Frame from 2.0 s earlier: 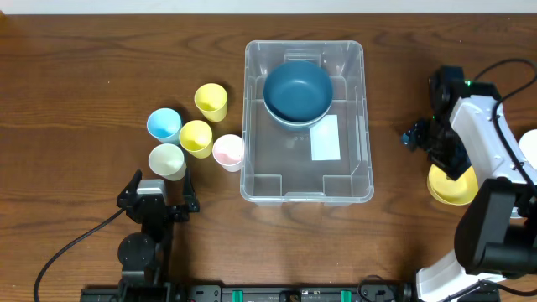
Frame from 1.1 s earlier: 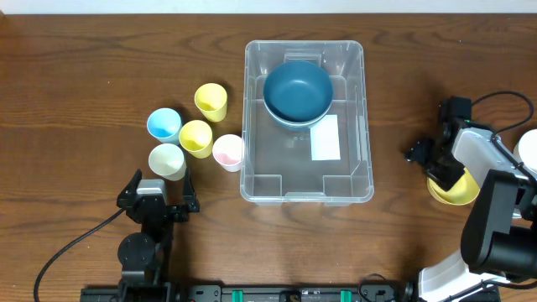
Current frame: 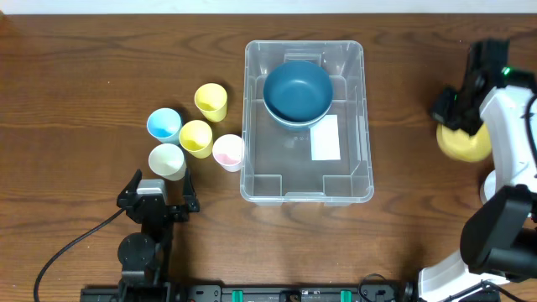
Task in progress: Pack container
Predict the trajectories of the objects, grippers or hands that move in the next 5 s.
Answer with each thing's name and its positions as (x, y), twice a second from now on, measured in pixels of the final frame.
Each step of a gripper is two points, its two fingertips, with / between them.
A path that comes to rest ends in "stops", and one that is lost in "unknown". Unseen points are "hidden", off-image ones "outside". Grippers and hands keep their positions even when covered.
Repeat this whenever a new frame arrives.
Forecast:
yellow bowl: (464, 138) (362, 75) (312, 115) (317, 137) (315, 146) (317, 151) stops
robot's right gripper: (438, 115)/(438, 115) (323, 79)/(323, 79) (285, 128)/(285, 128) (295, 147)/(295, 147) (289, 154)/(290, 154) (290, 156)/(297, 154) (288, 153)/(306, 148) (338, 98)/(388, 98) (433, 117)/(480, 145) (449, 149)/(479, 184) (481, 154)/(511, 189)

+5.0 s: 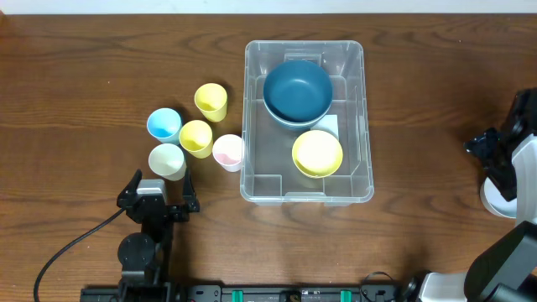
pale blue bowl: (508, 192) (508, 192) (508, 192) (508, 192) (497, 186) (466, 133) (397, 88) (332, 110) (324, 136) (320, 150) (319, 151)
robot's right gripper: (481, 154)/(511, 189) (475, 159)/(510, 189) (471, 167)/(502, 193) (482, 181)/(491, 190) (488, 184)/(488, 184) (470, 99)/(470, 99) (360, 96)/(360, 96) (302, 129)/(302, 129) (299, 146)/(299, 146) (294, 155)/(302, 151) (289, 129)/(304, 123)

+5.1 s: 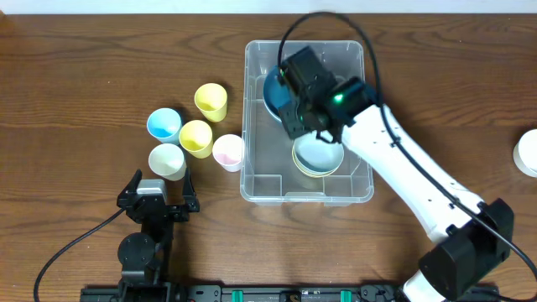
robot's right gripper: (292, 116)/(296, 114) (297, 158)/(297, 158) (299, 101)/(343, 93) (459, 107)/(494, 139) (520, 147)/(533, 189) outside outside outside outside outside outside

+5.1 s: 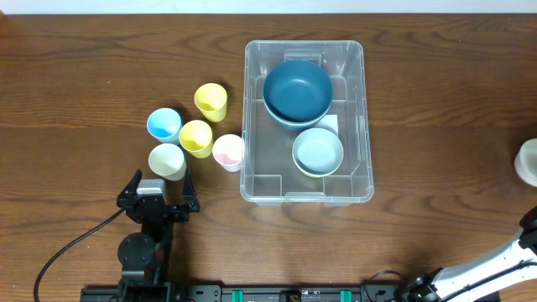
white bowl: (535, 163) (498, 96) (382, 68) (318, 101) (313, 147) (315, 151) stops
robot's right gripper: outside (516, 123)/(516, 123) (377, 52)/(377, 52) (339, 111)/(339, 111) (336, 152)/(336, 152) (334, 152)/(341, 153) (326, 119)/(347, 121) (416, 91)/(462, 114) (422, 122)/(459, 149) (409, 152)/(443, 178) (408, 153)/(442, 179)

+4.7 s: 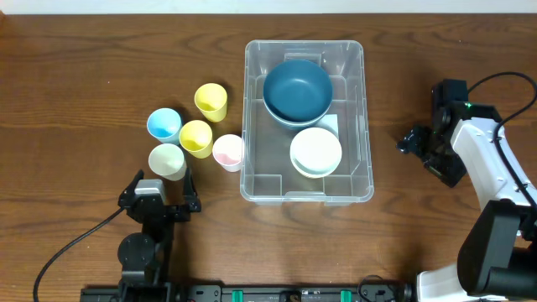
pale green cup: (168, 162) (168, 162) (168, 162) (168, 162) (168, 162) (167, 163) (154, 162) (122, 156) (139, 148) (201, 140) (246, 138)
robot's left gripper: (144, 171)/(187, 170) (139, 150)/(186, 151) (112, 177)/(151, 151) (117, 182)/(151, 153) (132, 186)/(164, 161) (140, 187)/(166, 166) (152, 180)/(155, 178) (134, 183)/(134, 183) (112, 153)/(113, 153) (192, 141)/(193, 141) (234, 138)/(235, 138)

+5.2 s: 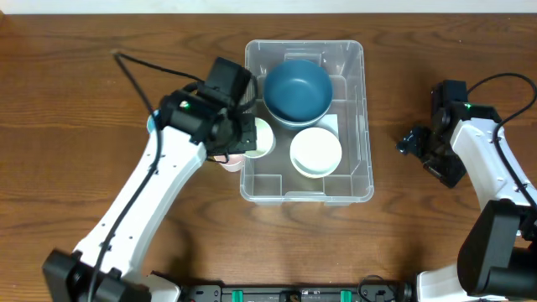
pale green cup: (257, 138) (266, 147) (273, 153) (275, 155) (276, 159) (281, 162) (278, 163) (271, 161) stops
robot's left gripper: (242, 138)/(243, 138) (253, 145)/(254, 145) (262, 151)/(263, 152) (260, 155)/(261, 155) (265, 158)/(267, 158) (268, 158)/(271, 159) (263, 157)/(275, 159) (254, 134)/(272, 136) (219, 101)/(247, 99) (134, 117)/(161, 101) (136, 133)/(159, 116)

